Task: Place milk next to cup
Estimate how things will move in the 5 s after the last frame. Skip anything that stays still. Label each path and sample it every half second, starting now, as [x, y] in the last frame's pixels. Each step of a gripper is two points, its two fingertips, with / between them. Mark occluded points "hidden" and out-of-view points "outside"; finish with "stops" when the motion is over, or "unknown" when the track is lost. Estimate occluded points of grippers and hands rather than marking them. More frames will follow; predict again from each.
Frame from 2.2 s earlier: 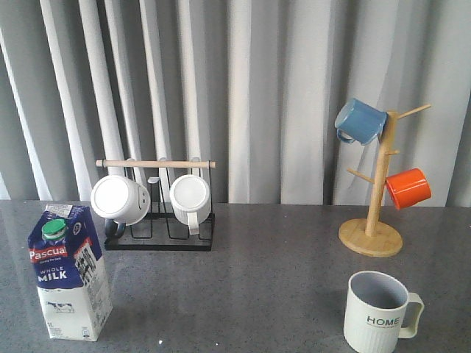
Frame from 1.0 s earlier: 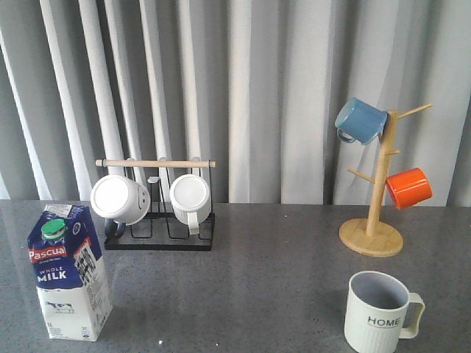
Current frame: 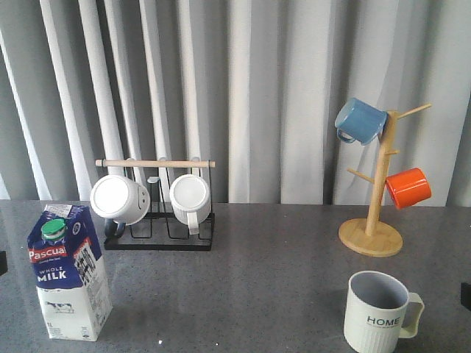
white HOME mug: [380, 312] [380, 312] [380, 312] [380, 312] [380, 311] [379, 311] [373, 305] [314, 295] [267, 297] [255, 305] [255, 305]
robot's left gripper: outside outside/[10, 235] outside/[15, 233] outside/[11, 232] stops
robot's right gripper: outside [470, 269]/outside [468, 270]/outside [462, 333]/outside [428, 349]/[469, 343] [414, 309]/[452, 308] [413, 305]/[415, 304] [341, 278]/[343, 278] [287, 295]/[289, 294] [283, 311]/[303, 308] [332, 297]/[353, 290]

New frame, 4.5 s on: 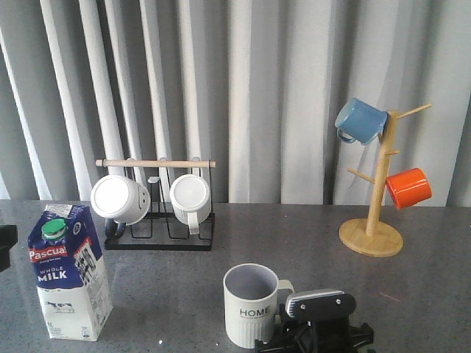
blue and white milk carton: [71, 273] [71, 273] [71, 273] [71, 273] [71, 273] [71, 273] [71, 273] [72, 270] [88, 269] [131, 273] [186, 276]
robot's left gripper: outside/[11, 232] outside/[11, 232] outside/[11, 232] outside/[11, 232] outside/[11, 232] outside/[39, 183] [38, 233]/[85, 229] [61, 231]/[83, 230] [60, 236]/[82, 234] [102, 234]/[127, 230] [171, 239]/[194, 235]
robot's right gripper: [284, 311]/[303, 309] [334, 296]/[355, 290] [469, 222]/outside outside stops

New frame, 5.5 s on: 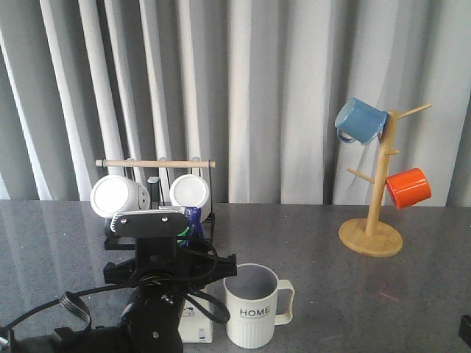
blue and white milk carton: [184, 276] [194, 280] stops
robot's left gripper: [174, 240]/[198, 238] [187, 245]/[210, 245] [185, 245]/[209, 245] [188, 244]/[212, 246] [181, 254]/[226, 256] [169, 198]/[214, 199] [150, 134]/[151, 134] [169, 132]/[169, 132] [134, 208]/[134, 208] outside outside

